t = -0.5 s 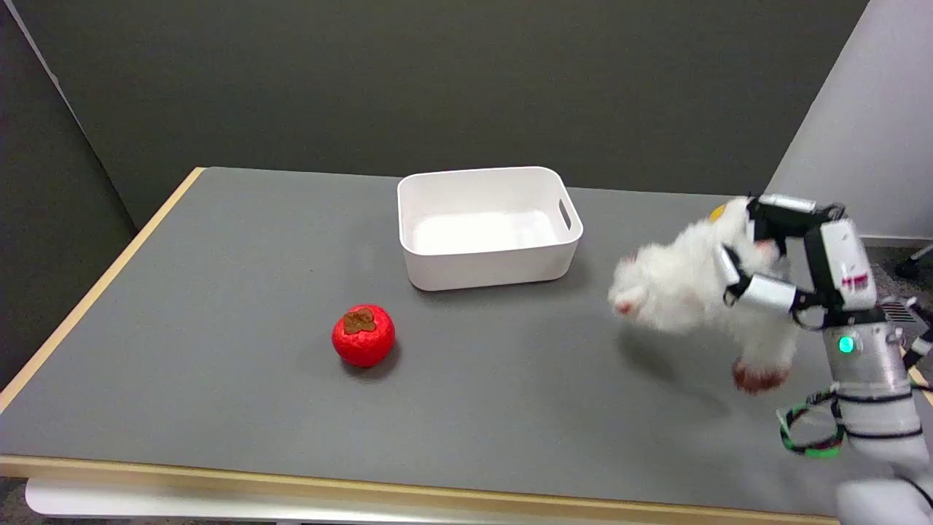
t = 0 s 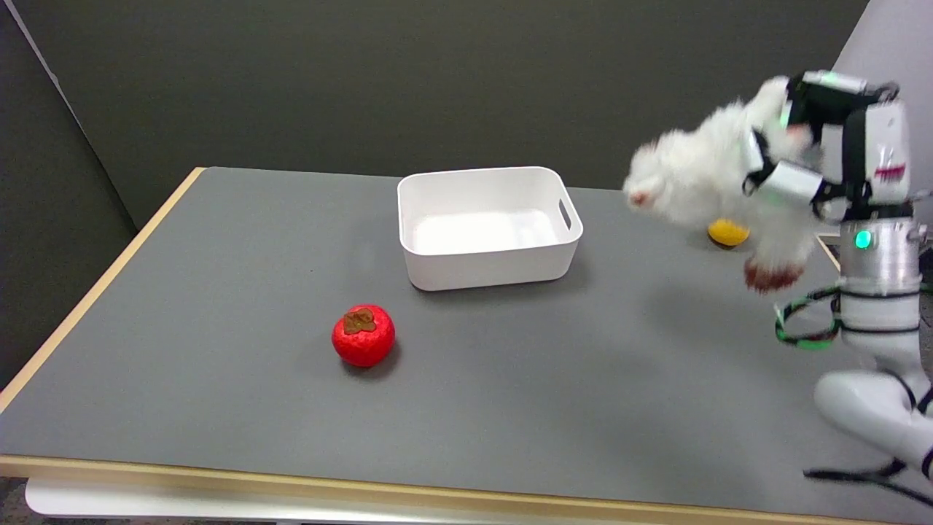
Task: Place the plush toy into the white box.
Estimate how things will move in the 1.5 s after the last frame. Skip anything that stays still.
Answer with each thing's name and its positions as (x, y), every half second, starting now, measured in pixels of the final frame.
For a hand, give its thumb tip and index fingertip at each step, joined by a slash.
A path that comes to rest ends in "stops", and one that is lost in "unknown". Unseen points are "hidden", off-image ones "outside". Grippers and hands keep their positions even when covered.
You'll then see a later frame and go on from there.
white plush toy: (727, 176) (709, 80) (589, 90) (509, 191)
five-fingered robot hand: (754, 136)/(787, 115) (735, 17)/(776, 3) (590, 32)/(622, 10) (514, 55)/(526, 17)

